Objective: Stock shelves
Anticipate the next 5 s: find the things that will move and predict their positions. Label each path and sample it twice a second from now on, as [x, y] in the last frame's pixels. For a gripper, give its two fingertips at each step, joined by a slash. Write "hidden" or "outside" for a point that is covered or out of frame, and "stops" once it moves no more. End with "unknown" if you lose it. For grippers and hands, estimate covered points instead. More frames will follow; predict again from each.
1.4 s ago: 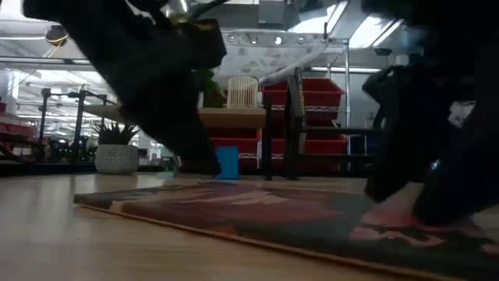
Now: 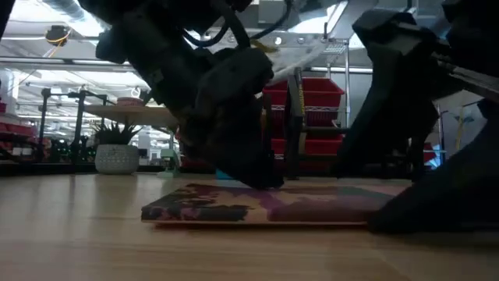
floral book with tan back: [290, 203] [325, 160] [359, 117] [394, 74] [369, 82] [344, 90] [329, 116] [323, 117] [319, 118] [315, 117] [314, 116]
left gripper: [281, 185]/[266, 188] [262, 139]/[249, 144] [244, 92]/[232, 101] [226, 46]/[215, 57] [221, 41]/[209, 53] [216, 35]/[204, 49] stops
right gripper: [335, 173]/[370, 226] [352, 136]/[377, 174] [369, 99]/[385, 122] [386, 62]/[392, 70] [362, 69]/[367, 74] [337, 75]/[342, 79] [324, 102]/[327, 105] [317, 100]/[321, 103] [315, 100]/[319, 102] [307, 106]/[311, 109] [306, 104]/[311, 108]

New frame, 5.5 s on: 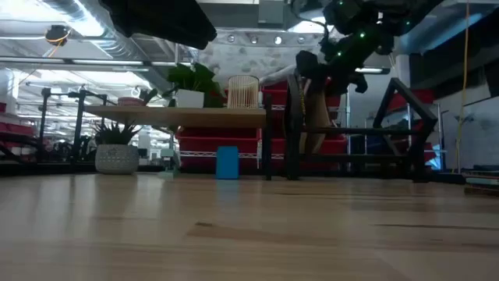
floral book with tan back: [315, 115] [314, 114] [314, 114] [314, 113] [314, 113] [310, 113] [305, 112] stops
right gripper: [304, 95]/[325, 97] [305, 94]/[321, 97] [311, 100]/[324, 103] [317, 106]/[326, 108] [323, 112]/[328, 114] [318, 119]/[324, 122] [315, 118]/[321, 120] [323, 94]/[329, 95] [363, 56]/[370, 61] [451, 45]/[460, 49] outside

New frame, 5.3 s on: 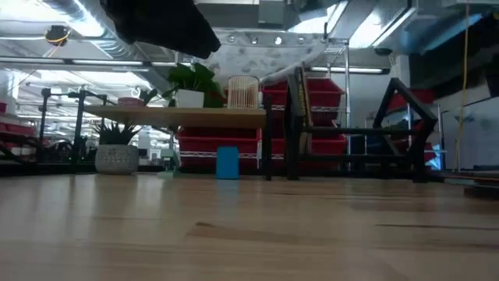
grey book with brown back: [483, 176] [425, 193] [393, 192] [362, 192] [353, 192] [377, 192] [401, 192] [401, 192] [414, 192] [422, 190] [405, 178]
teal book: [485, 183] [427, 209] [395, 209] [364, 208] [353, 208] [373, 208] [394, 209] [400, 209] [414, 211] [421, 208] [393, 199]
left gripper: [220, 45]/[207, 59] [222, 54]/[208, 66] [228, 101]/[215, 110] [233, 149]/[221, 155] [248, 176]/[237, 181] [278, 174]/[265, 180] [308, 172]/[293, 179] [322, 177]/[306, 185] [324, 180]/[306, 189] [321, 181]/[302, 189] [311, 178]/[293, 185]
right gripper: outside [402, 186]/[409, 187] [403, 187]/[413, 189] [404, 189]/[416, 191] [413, 185]/[430, 191] [436, 173]/[462, 189] [459, 161]/[493, 188] [420, 137]/[459, 169] [449, 151]/[480, 176] [455, 153]/[491, 187] [435, 130]/[468, 178]

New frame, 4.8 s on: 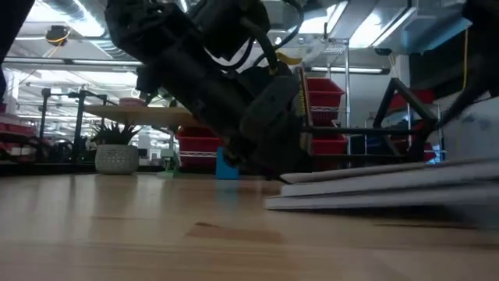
grey book with brown back: [405, 178] [405, 178] [402, 137] [390, 68] [358, 28] [336, 80] [330, 106] [321, 108] stops
teal book: [398, 196] [386, 204] stops
left gripper: [312, 178]/[293, 185] [310, 179]/[292, 186] [308, 178]/[289, 185] [301, 127]/[285, 139] [275, 42]/[262, 61] [268, 32]/[254, 52] [261, 32]/[247, 52] stops
right gripper: [431, 130]/[468, 176] [441, 130]/[468, 181] [420, 106]/[426, 151] [394, 63]/[401, 74] [352, 11]/[357, 15] [330, 65]/[334, 68] [318, 93]/[323, 96] [310, 90]/[315, 93] [308, 92]/[313, 95] [308, 90]/[312, 93] [307, 87]/[311, 90]

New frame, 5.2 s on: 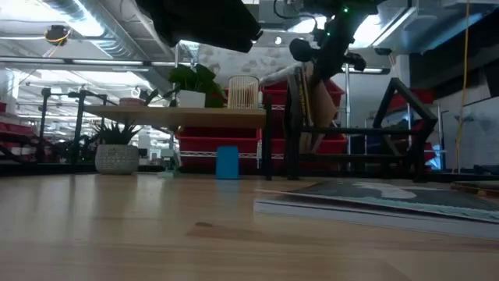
teal book: [386, 204] [386, 204] [386, 204] [386, 204] [386, 204] [386, 204] [386, 204] [386, 204] [386, 204] [380, 201] [351, 187]
left gripper: [261, 33]/[247, 53] [261, 33]/[247, 53] [261, 33]/[247, 53] [263, 31]/[248, 52] [263, 31]/[248, 52] [261, 32]/[247, 53] [283, 79]/[269, 96] [307, 136]/[290, 147] [311, 179]/[292, 183] [316, 178]/[298, 183] [324, 176]/[308, 181]
right gripper: [306, 86]/[311, 89] [306, 84]/[313, 87] [308, 84]/[318, 88] [307, 84]/[317, 89] [324, 78]/[334, 80] [356, 46]/[362, 49] outside outside [468, 166]/[495, 191] [434, 146]/[472, 191] [415, 119]/[437, 190]

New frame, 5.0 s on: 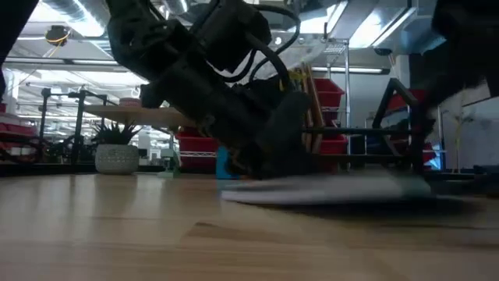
teal book: [351, 187] [345, 197] [342, 200] [333, 176] [327, 147] [356, 142] [389, 94] [369, 24] [359, 50] [338, 89] [331, 112]
left gripper: [324, 176]/[308, 181] [325, 183]/[310, 187] [327, 185]/[312, 189] [326, 183]/[311, 188] [326, 182]/[310, 186] [315, 130]/[300, 139] [283, 21]/[269, 36] [251, 0]/[236, 8] [250, 0]/[236, 9] [251, 1]/[238, 14] [251, 2]/[238, 16]
right gripper: [415, 119]/[437, 190] [382, 144]/[439, 209] [381, 151]/[441, 215] [365, 125]/[404, 179] [343, 109]/[351, 147] [374, 131]/[377, 159] [397, 84]/[403, 94] [360, 6]/[366, 9] [349, 37]/[354, 41] [332, 73]/[336, 76] [324, 98]/[328, 101]

